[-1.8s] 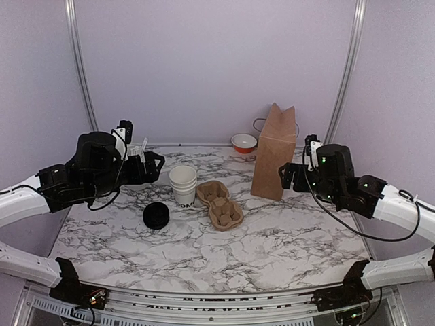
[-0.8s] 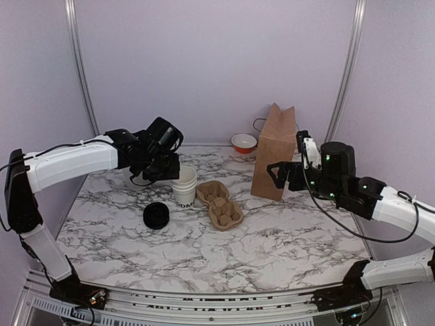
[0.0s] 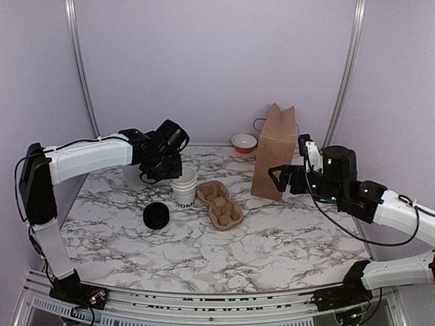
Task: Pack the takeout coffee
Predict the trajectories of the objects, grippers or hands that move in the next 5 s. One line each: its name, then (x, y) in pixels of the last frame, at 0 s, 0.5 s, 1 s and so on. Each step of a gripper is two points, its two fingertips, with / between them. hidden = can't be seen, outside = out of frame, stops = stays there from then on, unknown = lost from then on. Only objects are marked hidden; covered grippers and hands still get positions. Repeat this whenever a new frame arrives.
white paper cup: (184, 185) (184, 185) (185, 184) (185, 179) (183, 168) (187, 174) (196, 209) (207, 239) (220, 244) (222, 247) (222, 247)
robot's left gripper: (165, 173)/(174, 172) (169, 175)/(172, 175) (171, 173)/(172, 173) (171, 168)/(172, 168) (169, 158)/(169, 157) (169, 151)/(170, 151) (180, 198)/(181, 198) (196, 228)/(197, 228) (206, 231)/(208, 232) (201, 227)/(210, 229) (169, 202)/(179, 202)
robot's right gripper: (270, 170)/(293, 170) (270, 170)/(293, 171) (269, 171)/(291, 171) (266, 173)/(288, 173) (264, 166)/(286, 166) (263, 157)/(286, 158) (264, 155)/(286, 155) (259, 165)/(281, 164) (256, 167)/(278, 166) (258, 161)/(281, 160) (258, 162)/(280, 161)

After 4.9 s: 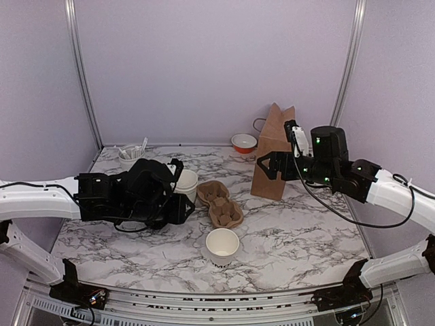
black plastic lid: (156, 214) (156, 214) (156, 214) (156, 214) (156, 214) (156, 214) (156, 213) (156, 209) (157, 199) (165, 178) (184, 164)
robot's left gripper: (183, 207)/(193, 208) (139, 205)/(148, 204) (136, 208)/(144, 207) (141, 207)/(150, 207) (143, 208)/(151, 208) (143, 212)/(150, 211) (143, 213)/(147, 213) (143, 209)/(146, 209) (143, 200)/(146, 199) (158, 183)/(160, 182) (185, 170)/(186, 167)
robot's right gripper: (258, 161)/(281, 161) (257, 164)/(279, 165) (260, 170)/(282, 170) (263, 170)/(285, 170) (264, 172)/(286, 173) (264, 172)/(286, 172) (264, 171)/(286, 172) (263, 172)/(284, 173) (259, 170)/(279, 170) (247, 165)/(262, 155) (229, 171)/(240, 148)

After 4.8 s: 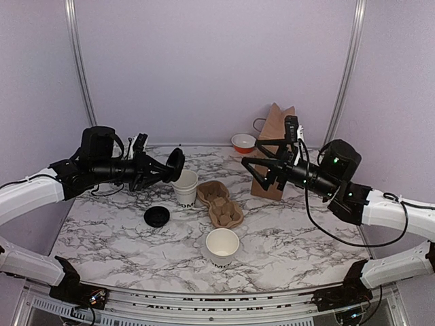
black plastic lid: (174, 166) (195, 162) (208, 160) (211, 159) (211, 158) (213, 157) (215, 155) (220, 153) (224, 175) (228, 197) (231, 217)
robot's left gripper: (169, 174)/(171, 172) (198, 170)/(199, 168) (206, 169)/(207, 167) (211, 170)/(211, 167) (212, 169)/(212, 166) (214, 170)/(214, 167) (213, 172)/(215, 166) (212, 172)/(215, 165) (190, 177)/(196, 173) (179, 182)/(186, 180) (179, 194)/(186, 192)
robot's right gripper: (243, 160)/(255, 144) (213, 183)/(224, 154) (212, 177)/(225, 146) (208, 178)/(220, 148) (206, 176)/(217, 147) (206, 173)/(219, 146) (207, 169)/(221, 145) (213, 165)/(228, 145) (227, 176)/(243, 159) (231, 207)/(246, 190) (223, 230)/(238, 212)

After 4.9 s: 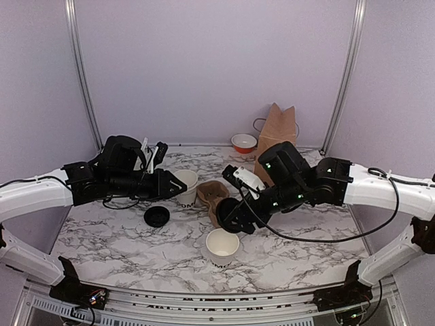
black plastic lid: (231, 215) (228, 222) (225, 229) (222, 236) (223, 240) stops
robot's left gripper: (179, 190)/(186, 188) (179, 200)/(187, 199) (179, 205)/(186, 204) (179, 207)/(186, 206) (179, 212)/(186, 211) (182, 213)/(189, 212) (183, 215)/(189, 213) (183, 215)/(190, 214) (184, 216)/(190, 214) (183, 220)/(190, 218) (183, 220)/(190, 219)
robot's right gripper: (225, 224)/(240, 207) (221, 239)/(235, 221) (219, 245)/(233, 228) (217, 245)/(231, 227) (219, 249)/(232, 231) (218, 250)/(231, 232) (216, 247)/(229, 230) (215, 251)/(228, 233) (215, 246)/(230, 228) stops

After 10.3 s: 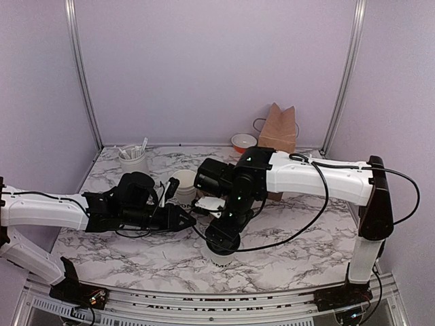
robot's left gripper: (189, 224)/(195, 222) (189, 224)/(195, 222) (191, 230)/(199, 229) (195, 231)/(203, 231) (196, 233)/(204, 232) (199, 230)/(207, 229) (200, 228)/(209, 228) (201, 234)/(210, 234) stops
robot's right gripper: (216, 249)/(231, 230) (216, 250)/(232, 231) (216, 250)/(233, 230) (216, 249)/(234, 228) (216, 248)/(234, 228) (217, 241)/(236, 221) (237, 231)/(256, 220) (235, 230)/(249, 227) (231, 227)/(245, 225) (231, 234)/(244, 232) (231, 234)/(243, 233)

